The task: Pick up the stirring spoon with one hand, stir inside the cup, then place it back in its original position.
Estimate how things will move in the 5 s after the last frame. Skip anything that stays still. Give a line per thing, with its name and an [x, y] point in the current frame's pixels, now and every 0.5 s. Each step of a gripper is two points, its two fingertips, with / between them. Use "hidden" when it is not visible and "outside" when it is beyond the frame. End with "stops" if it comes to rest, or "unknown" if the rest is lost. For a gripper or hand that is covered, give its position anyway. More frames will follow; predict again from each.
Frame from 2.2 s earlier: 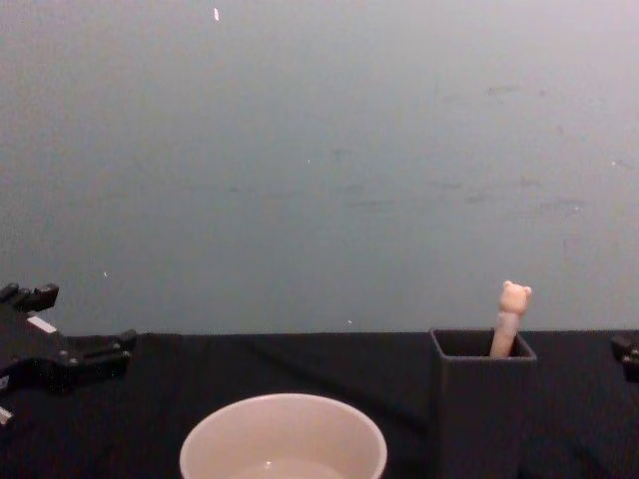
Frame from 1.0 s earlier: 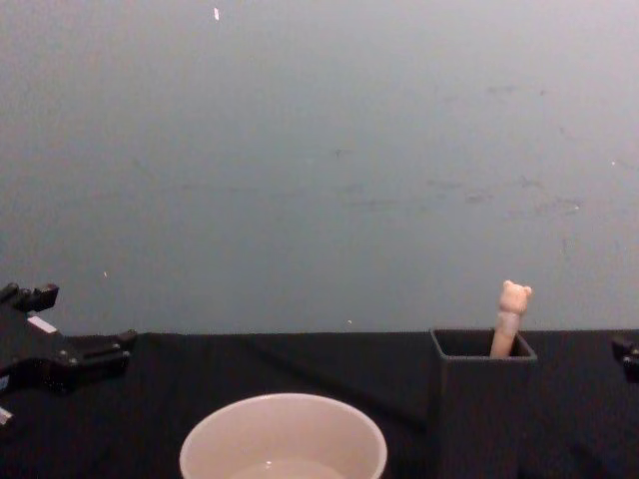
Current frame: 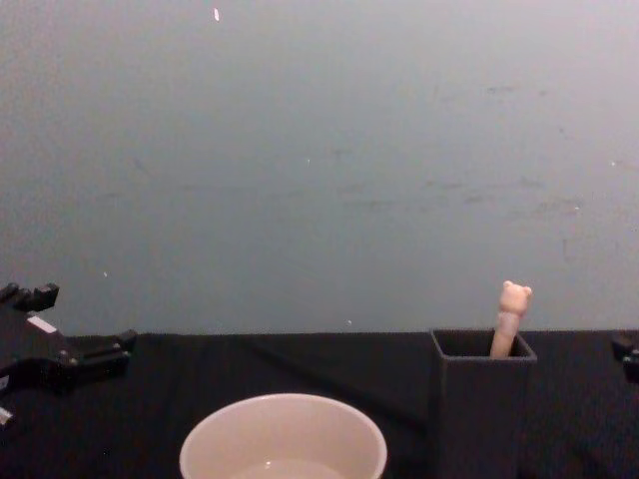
spoon with bear-shaped handle: [493, 387] [493, 387] [493, 387] [493, 387] [493, 387] [492, 386] [491, 385] [491, 370] [495, 297] [495, 186] [387, 231]
robot's right gripper: [624, 347]/outside [593, 306]/outside [539, 300]/[592, 280] [484, 310]/[537, 290] [475, 315]/[528, 295] [481, 310]/[522, 295] [496, 306]/[513, 300] [494, 294]/[506, 289] [510, 206]/[522, 200] [517, 95]/[530, 90] [397, 145]/[410, 138]

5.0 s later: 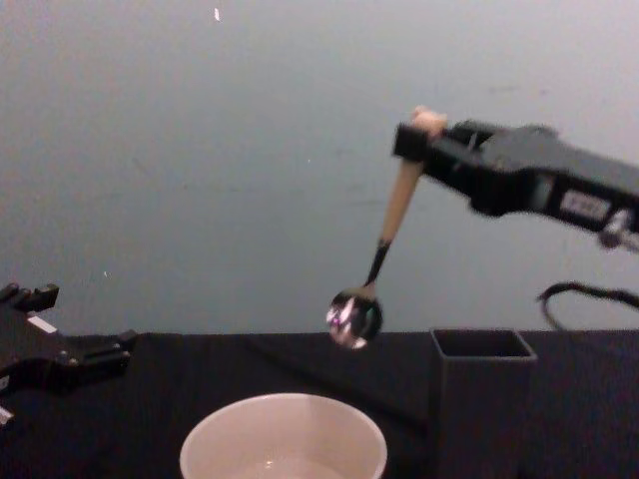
spoon with bear-shaped handle: [387, 231] [323, 325] [291, 379] [319, 384] [309, 409] [311, 403] [319, 389] [325, 397] [305, 416] [279, 411] [297, 419]
robot's right gripper: [397, 145]/[410, 138] [325, 241]/[338, 230] [285, 304]/[298, 290] [311, 307]/[323, 292] [312, 330]/[324, 313] [265, 321]/[279, 306] [297, 302]/[311, 289] [328, 318]/[340, 303] [297, 343]/[310, 326] [271, 310]/[285, 296] [315, 306]/[328, 292]

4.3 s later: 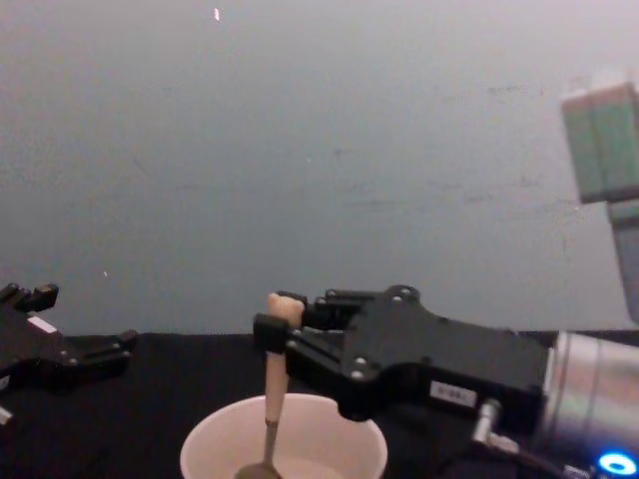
spoon with bear-shaped handle: [272, 408] [290, 416] [308, 424] [298, 426] [293, 398] [325, 399] [308, 428] [273, 409] [290, 386] [327, 316] [411, 209]
robot's right gripper: [265, 325]/[279, 310] [299, 304]/[312, 290] [329, 327]/[342, 312] [289, 344]/[302, 327] [277, 321]/[292, 306] [320, 320]/[333, 306] [308, 349]/[321, 333] [258, 329]/[273, 313] [286, 305]/[301, 292] [316, 246]/[330, 234] [435, 92]/[449, 84]

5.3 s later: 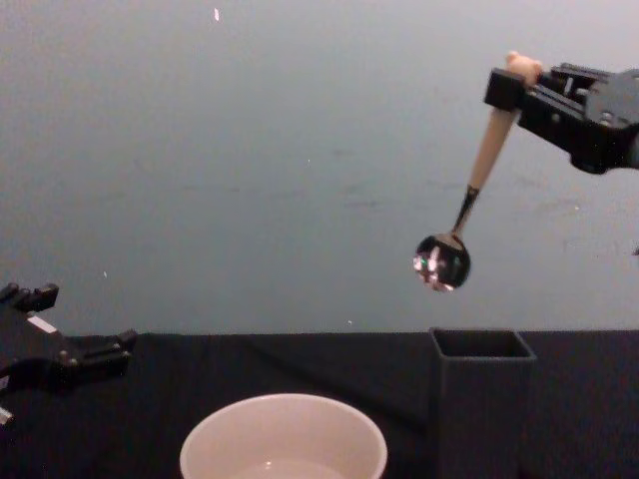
spoon with bear-shaped handle: [479, 173] [492, 226] [498, 279] [495, 334] [493, 362] [493, 374] [492, 386] [496, 385] [499, 383] stops
robot's right gripper: [499, 86]/[512, 77] [522, 139]/[534, 130] [501, 197]/[513, 188] [497, 257]/[510, 250] [495, 282]/[508, 277] [493, 296]/[506, 291] [492, 306]/[505, 300] [482, 307]/[510, 294] [469, 313]/[523, 288] [492, 214]/[557, 197] [562, 260]/outside

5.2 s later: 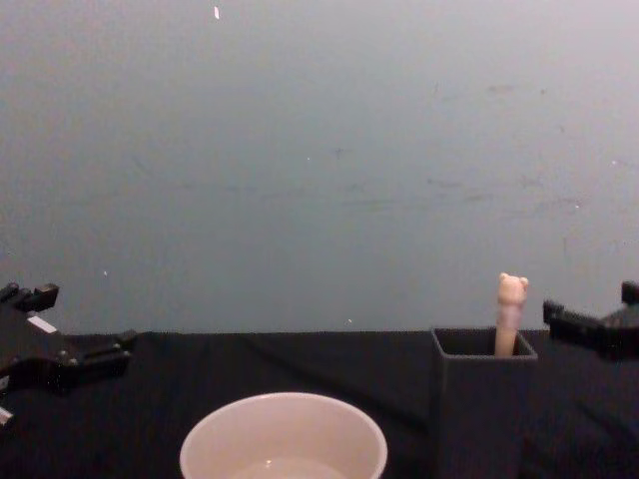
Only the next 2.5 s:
robot's right gripper: [553, 315]/[629, 295] [549, 334]/[624, 312] stops

